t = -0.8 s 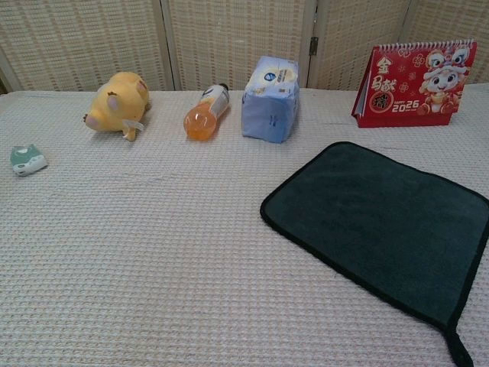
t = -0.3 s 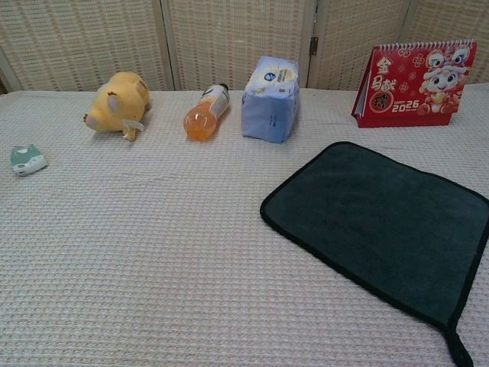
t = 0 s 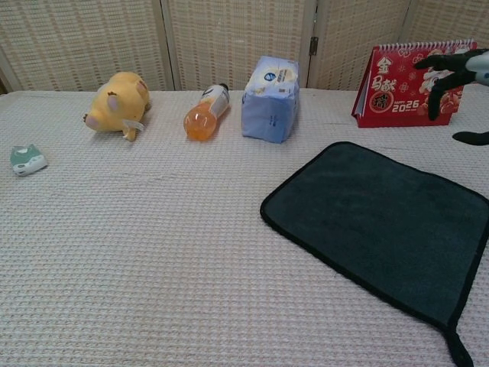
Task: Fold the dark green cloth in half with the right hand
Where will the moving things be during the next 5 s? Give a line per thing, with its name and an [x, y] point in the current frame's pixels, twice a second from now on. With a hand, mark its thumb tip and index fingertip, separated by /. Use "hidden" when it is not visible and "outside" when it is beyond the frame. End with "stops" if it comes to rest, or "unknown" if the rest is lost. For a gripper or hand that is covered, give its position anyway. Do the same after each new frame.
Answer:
dark green cloth with yellow underside: [388, 222] [388, 222] [388, 222] [388, 222] [389, 222] [390, 221] [397, 226] [410, 234] [421, 240] [427, 243] [429, 245]
right robot hand: [454, 137]/[432, 119] [348, 157]/[330, 146] [310, 173]/[295, 165] [309, 179]/[295, 171] [315, 177]/[305, 169] [320, 172]/[312, 163] [353, 185]/[344, 177] [407, 211]/[396, 203] [455, 236]/[441, 227] [482, 253]/[468, 244] outside

